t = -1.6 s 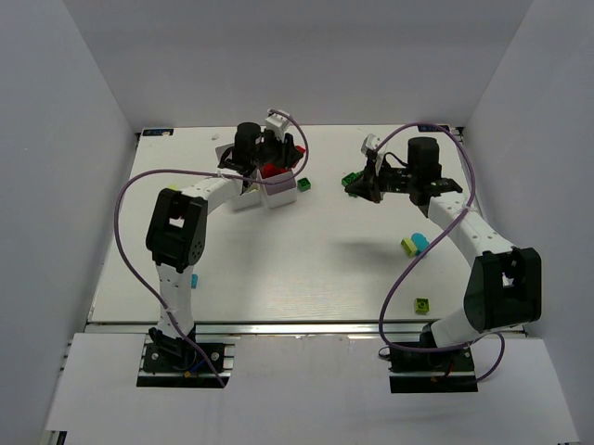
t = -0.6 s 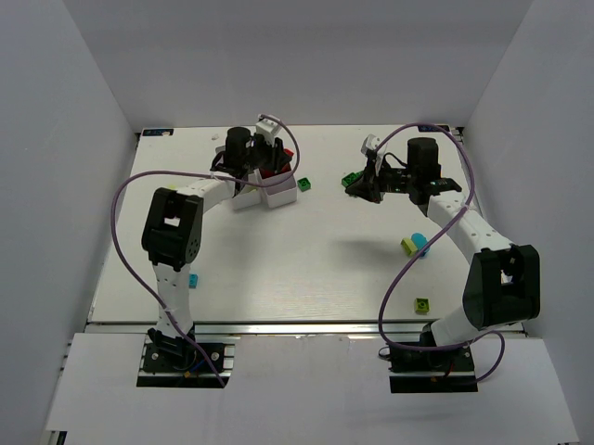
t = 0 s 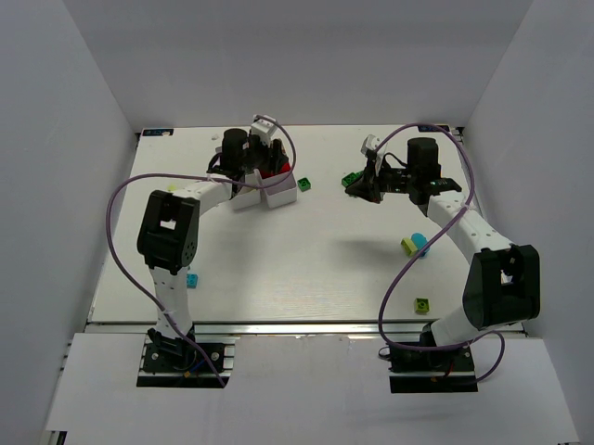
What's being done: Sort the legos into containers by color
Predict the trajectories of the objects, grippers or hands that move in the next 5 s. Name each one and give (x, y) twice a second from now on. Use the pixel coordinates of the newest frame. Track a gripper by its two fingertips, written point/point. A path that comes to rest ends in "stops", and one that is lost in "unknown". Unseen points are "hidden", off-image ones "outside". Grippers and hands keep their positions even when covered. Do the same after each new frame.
robot's left gripper: (275, 151)/(288, 158) (265, 127)/(277, 133) (194, 175)/(218, 166) (181, 196)/(204, 183) (178, 202)/(202, 187) (180, 202)/(203, 187) (181, 205)/(204, 189) (181, 208)/(204, 192) (182, 216)/(205, 200) stops
robot's right gripper: (345, 190)/(346, 188) (345, 194)/(348, 185) (359, 214)/(367, 198) (423, 246)/(425, 220) (424, 255)/(423, 228) (419, 257)/(417, 231) (421, 253)/(420, 228) (418, 278)/(413, 249) (420, 320)/(413, 293) (421, 312)/(416, 288) (413, 295)/(411, 283)

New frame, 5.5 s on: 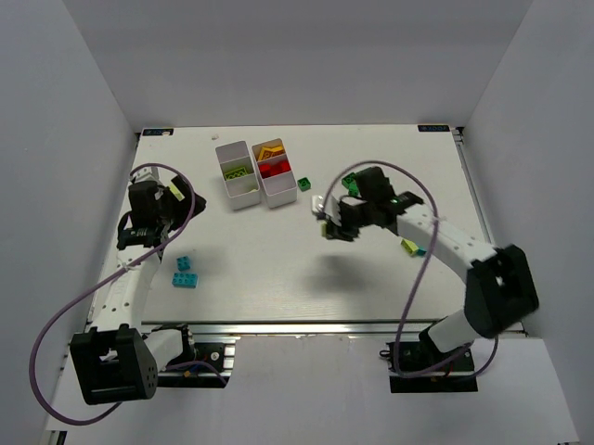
square lime brick: (328, 230) (260, 179) (233, 165) (229, 168) (230, 171) (231, 173) (231, 173) (231, 173) (231, 173) (231, 173) hidden
robot's left gripper: (179, 215)/(203, 200) (179, 216)/(202, 201) (179, 219)/(202, 203) (178, 221)/(202, 205) (176, 221)/(200, 205) (176, 201)/(181, 197) (161, 204)/(181, 189) (165, 200)/(180, 189) (171, 198)/(177, 194) (222, 182)/(230, 183) (240, 183)/(246, 188)
robot's right gripper: (326, 237)/(326, 226) (247, 168)/(251, 158) (230, 167)/(234, 158) (229, 167)/(234, 158) (228, 173)/(236, 155) (248, 160)/(254, 141) (314, 180)/(318, 170) (323, 184)/(328, 174) (326, 187)/(331, 177) (339, 185)/(341, 182) (343, 188)/(343, 188)

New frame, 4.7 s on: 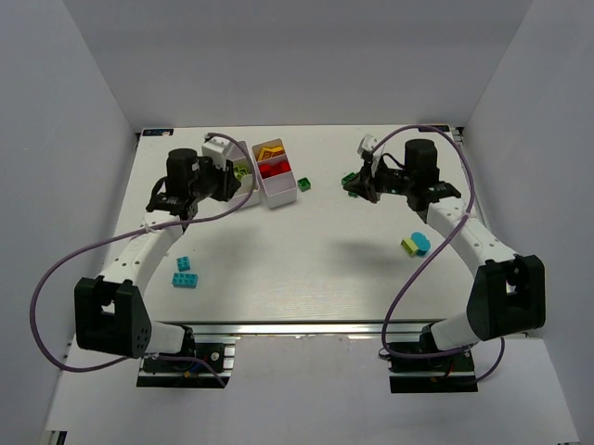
rectangular lime brick: (408, 246) (408, 246) (408, 246) (408, 246) (408, 246) (408, 246) (409, 247) (409, 247) (407, 244) (398, 240) (334, 224)
rounded turquoise brick: (420, 244) (420, 244) (420, 244) (420, 244) (420, 244) (420, 244) (420, 244) (420, 243) (417, 240) (406, 234) (344, 217)
robot's left gripper: (232, 179)/(239, 183) (241, 181)/(246, 186) (238, 175)/(244, 182) (235, 170)/(245, 181) (228, 155)/(243, 163) (208, 172)/(238, 171) (194, 197)/(220, 188) (198, 197)/(223, 188) (211, 196)/(234, 187) (245, 206)/(259, 196) (270, 206)/(282, 198)
robot's right gripper: (343, 186)/(343, 186) (345, 188)/(345, 187) (346, 189)/(347, 188) (347, 189)/(348, 187) (352, 208)/(361, 189) (405, 246)/(407, 218) (419, 258)/(417, 231) (420, 257)/(417, 231) (419, 255)/(416, 235) (392, 238)/(389, 219) (314, 224)/(314, 204)

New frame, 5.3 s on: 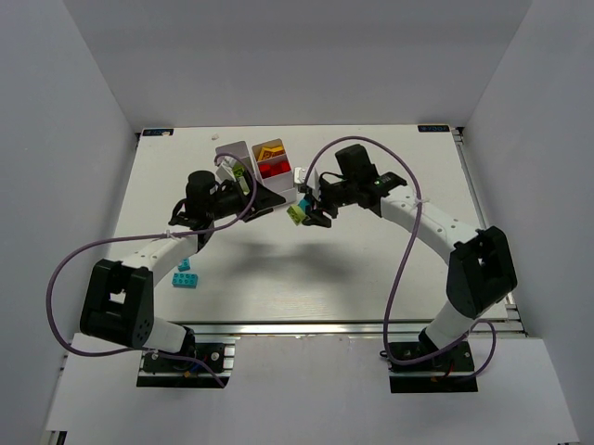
rectangular lime brick: (296, 214) (288, 211) (285, 211) (264, 205) (247, 196) (241, 186) stops
rounded turquoise brick: (306, 207) (298, 204) (296, 204) (303, 197) (310, 195) (314, 201) (314, 202) (314, 202) (313, 202) (313, 203) (308, 199)
robot's left gripper: (273, 208)/(285, 200) (276, 207)/(286, 200) (282, 206)/(286, 202) (276, 206)/(280, 203) (236, 188)/(242, 183) (235, 184)/(244, 179) (229, 169)/(239, 165) (231, 177)/(241, 173) (230, 180)/(240, 177) (228, 183)/(244, 177) (208, 175)/(233, 161)
robot's right gripper: (302, 222)/(303, 202) (293, 218)/(294, 199) (290, 218)/(292, 199) (288, 218)/(290, 198) (309, 205)/(314, 186) (310, 209)/(315, 192) (311, 211)/(316, 193) (311, 211)/(316, 193) (311, 211)/(316, 193) (311, 211)/(316, 194) (300, 204)/(307, 187)

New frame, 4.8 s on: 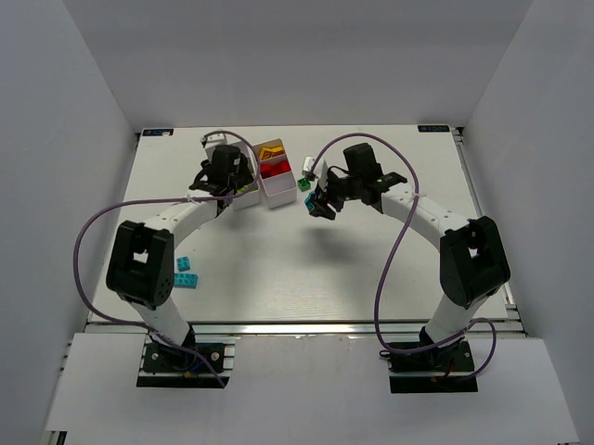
rounded turquoise brick: (313, 203) (300, 192) (285, 180) (280, 174) (284, 192) (299, 221) (307, 233) (308, 233) (308, 234) (306, 234) (290, 198)
robot's left gripper: (226, 179)/(245, 172) (194, 198)/(219, 182) (167, 231)/(192, 210) (166, 239)/(191, 217) (167, 240)/(191, 219) (166, 242)/(191, 220) stops
robot's right gripper: (310, 212)/(314, 194) (287, 189)/(297, 174) (273, 183)/(284, 168) (272, 180)/(283, 165) (271, 181)/(284, 163) (277, 184)/(289, 165) (301, 226)/(295, 202) (296, 239)/(299, 218) (301, 237)/(308, 217) (298, 238)/(302, 226) (281, 195)/(288, 182)

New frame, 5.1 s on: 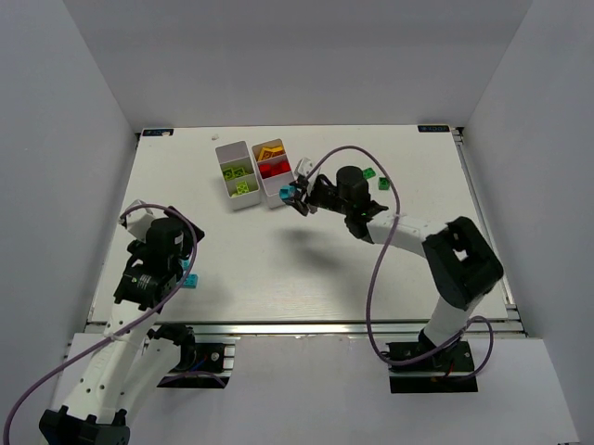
rounded turquoise brick: (288, 193) (276, 160) (278, 164) (277, 173) (275, 173) (278, 182) (278, 181) (278, 181) (278, 181) (278, 180) (283, 186)
robot's right gripper: (283, 198)/(289, 185) (270, 162)/(280, 152) (274, 165)/(285, 157) (273, 176)/(283, 169) (271, 171)/(282, 166) (266, 175)/(287, 164) (276, 176)/(290, 158) (285, 192)/(285, 192) stops

